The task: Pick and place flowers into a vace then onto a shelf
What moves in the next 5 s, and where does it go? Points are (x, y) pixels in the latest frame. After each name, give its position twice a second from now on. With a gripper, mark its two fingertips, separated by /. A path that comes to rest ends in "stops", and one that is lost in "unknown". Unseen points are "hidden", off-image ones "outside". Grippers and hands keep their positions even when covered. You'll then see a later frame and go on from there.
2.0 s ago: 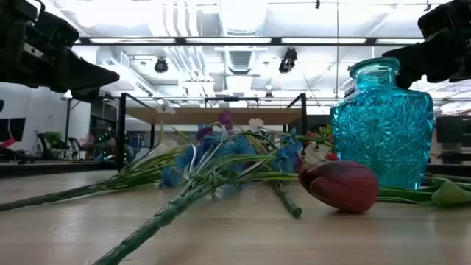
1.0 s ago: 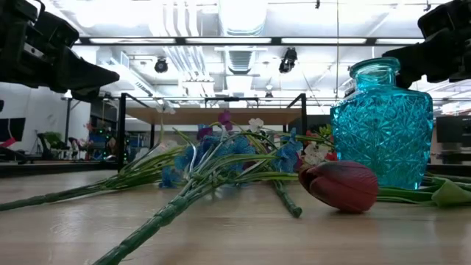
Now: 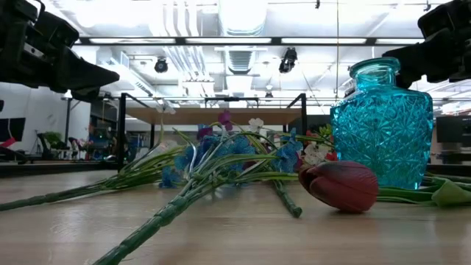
robot's right gripper: (384, 56)/(383, 56) (384, 56)/(383, 56) (384, 56)/(383, 56) (383, 56)/(383, 56) (383, 26)/(382, 27) outside/(387, 9) (413, 41)/(393, 62) (405, 125)/(409, 134) (414, 168)/(423, 169) (423, 185)/(429, 182) (435, 173)/(435, 173)

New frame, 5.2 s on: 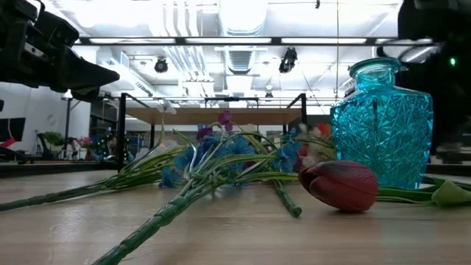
red flower bunch: (350, 146) (346, 87) (342, 27) (346, 4) (355, 4) (357, 5) (357, 7) (357, 10) (356, 17) (354, 23) (351, 29)
robot's right gripper: (419, 154)/(419, 154) (389, 96)/(389, 96) (346, 29)/(346, 29) outside outside outside (342, 17)/(341, 17) (352, 27)/(351, 27) (351, 48)/(351, 49) (353, 36)/(350, 40) outside/(354, 21)

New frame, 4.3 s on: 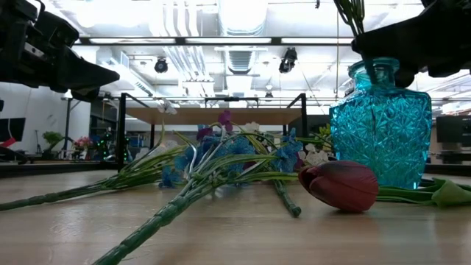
red flower bunch: (355, 21) (352, 27) (349, 33) (347, 37) (347, 38) stops
white flower bunch: (322, 157) (322, 157) (322, 157) (322, 157) (322, 157) (322, 157) (322, 157) (322, 157) (324, 144) (331, 113) (337, 81)
robot's right gripper: (352, 43)/(351, 44) (361, 24)/(346, 41) outside/(371, 20) outside outside outside/(456, 111) (445, 161)/(441, 162) (418, 178)/(423, 174) (429, 186)/(431, 184) (449, 160)/(450, 160) (422, 101)/(422, 101)

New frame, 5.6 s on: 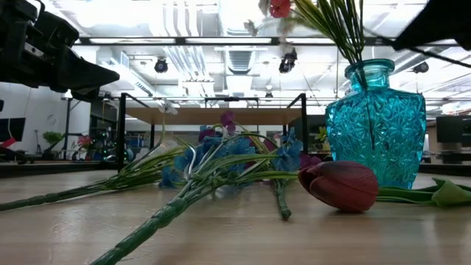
white flower bunch: (339, 22) (385, 2) (397, 4) hidden hidden hidden hidden (405, 3) (379, 4) (367, 7) (367, 12)
robot's right gripper: (394, 46)/(394, 46) (391, 9)/(391, 9) (401, 6)/(401, 6) outside outside outside outside outside outside outside outside

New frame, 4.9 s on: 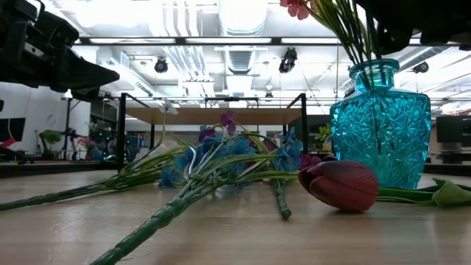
white flower bunch: (368, 11) (364, 15) (365, 17) (368, 27) (368, 30) (369, 31) (369, 32) (370, 32) (370, 32) (370, 32) (364, 32)
dark red tulip: (401, 190) (401, 190) (401, 190) (401, 190) (401, 190) (401, 190) (401, 190) (401, 190) (401, 190) (401, 188) (442, 136)
robot's right gripper: outside outside/(355, 0) outside outside outside outside/(426, 12) outside/(460, 87) outside/(464, 164) outside/(464, 189) outside outside

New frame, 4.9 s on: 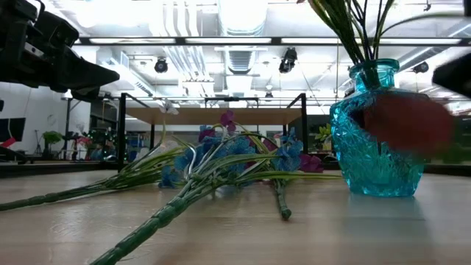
blue glass vase: (380, 132) (380, 132) (380, 132) (380, 132) (380, 132) (380, 132) (380, 132) (380, 132) (380, 132) (380, 132) (369, 134)
white flower bunch: (366, 32) (352, 32) (349, 32) (352, 32) (353, 32) (353, 32) (351, 32) (350, 32) (350, 32) (349, 32) (351, 37)
dark red tulip: (442, 136) hidden hidden hidden (439, 11) hidden hidden (421, 4) (407, 6) (398, 10) (384, 23)

